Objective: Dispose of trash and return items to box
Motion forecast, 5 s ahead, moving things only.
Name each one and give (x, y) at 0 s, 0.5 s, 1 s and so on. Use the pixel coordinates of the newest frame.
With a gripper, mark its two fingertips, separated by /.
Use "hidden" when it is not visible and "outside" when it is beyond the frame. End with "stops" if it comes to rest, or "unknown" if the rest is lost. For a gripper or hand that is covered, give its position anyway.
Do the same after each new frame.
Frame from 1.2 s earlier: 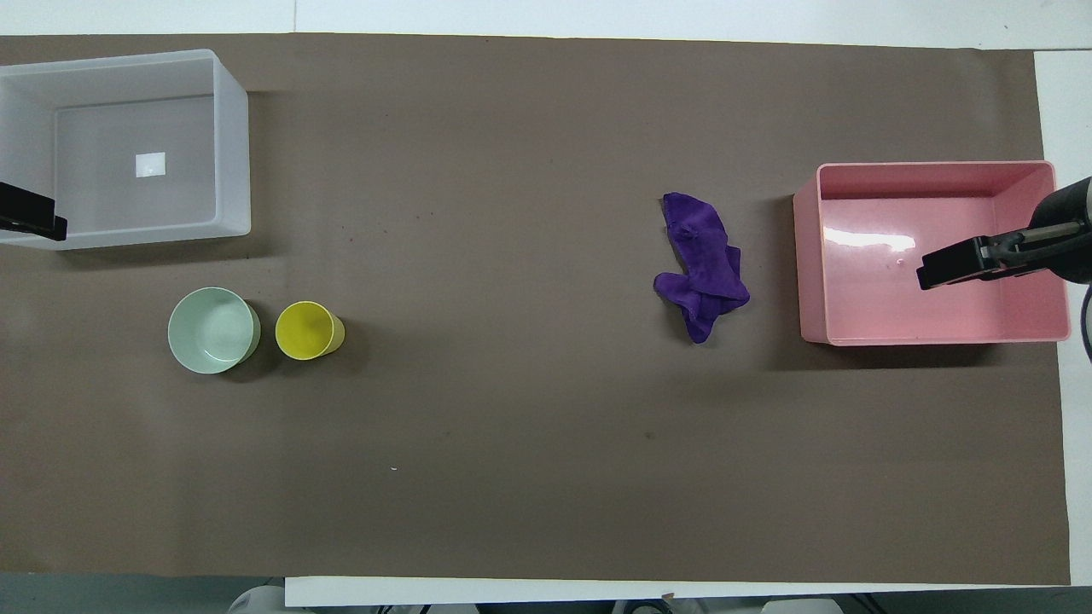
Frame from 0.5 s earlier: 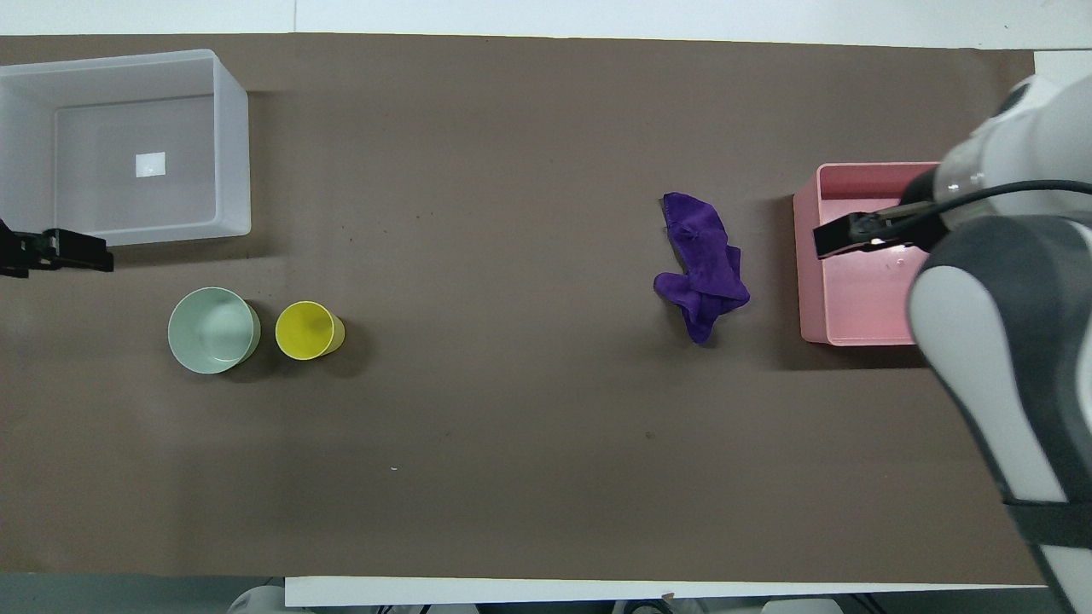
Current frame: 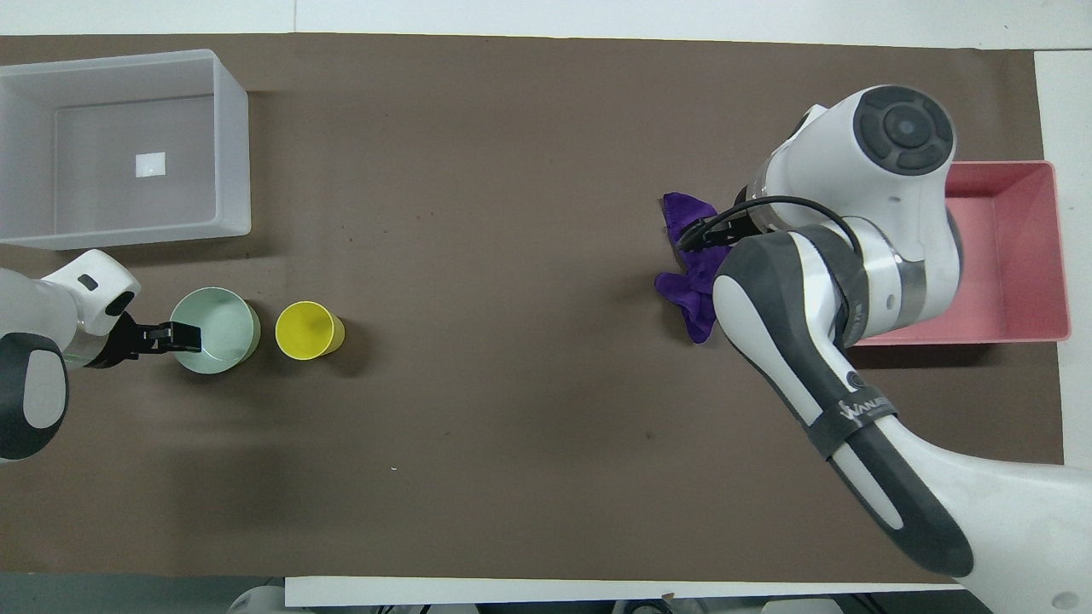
mint green bowl: (213, 329) (219, 332) (205, 325) (131, 232) (130, 130) (159, 146) stops
purple cloth: (701, 268) (700, 267) (700, 263) (751, 248) (858, 237) (909, 257) (888, 272) (874, 276) stops
robot's left gripper: (193, 342)/(134, 350) (200, 350)/(191, 351) (190, 340)/(185, 341) (78, 232)/(71, 234) (95, 146)/(89, 148) (133, 165)/(131, 166) (135, 141)/(86, 157) (21, 207)/outside (156, 217)/(75, 232) (285, 287)/(217, 296) (297, 329)/(242, 337)
robot's right gripper: (758, 233)/(694, 247) (724, 263)/(677, 274) (705, 267)/(700, 268) (761, 240)/(755, 241) (873, 230)/(866, 231) (935, 252)/(928, 253) (909, 279)/(893, 280) (934, 269)/(880, 273) (915, 257)/(848, 262) (940, 264)/(861, 273) (986, 266)/(896, 277)

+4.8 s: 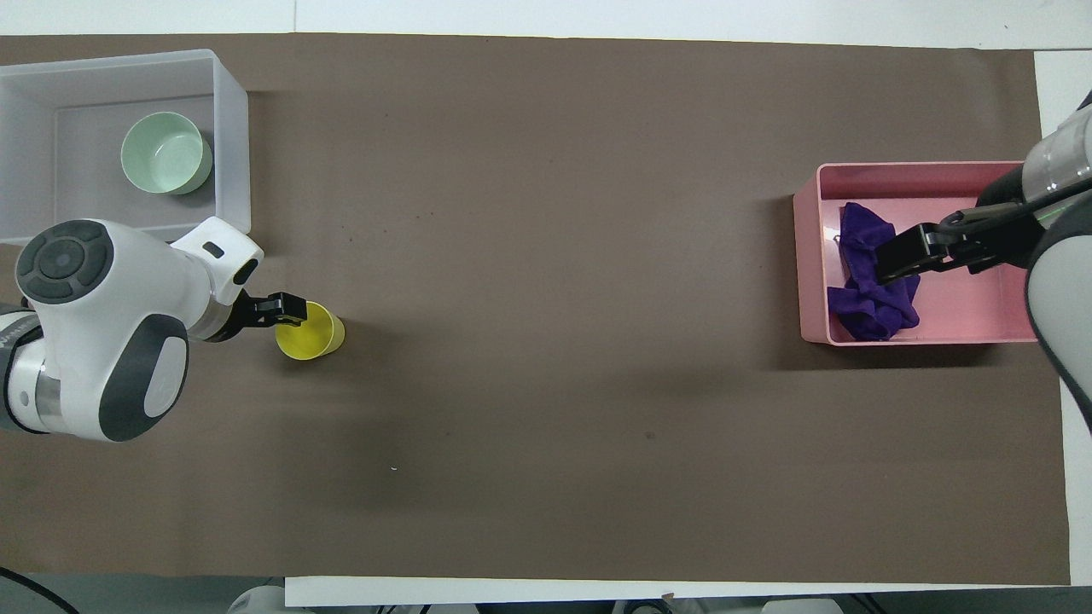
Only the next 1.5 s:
yellow cup: (309, 331) (303, 323) (200, 221) (126, 145)
robot's left gripper: (292, 318)/(228, 327) (287, 325)/(265, 328) (182, 235)/(180, 236) (90, 155)/(88, 156)

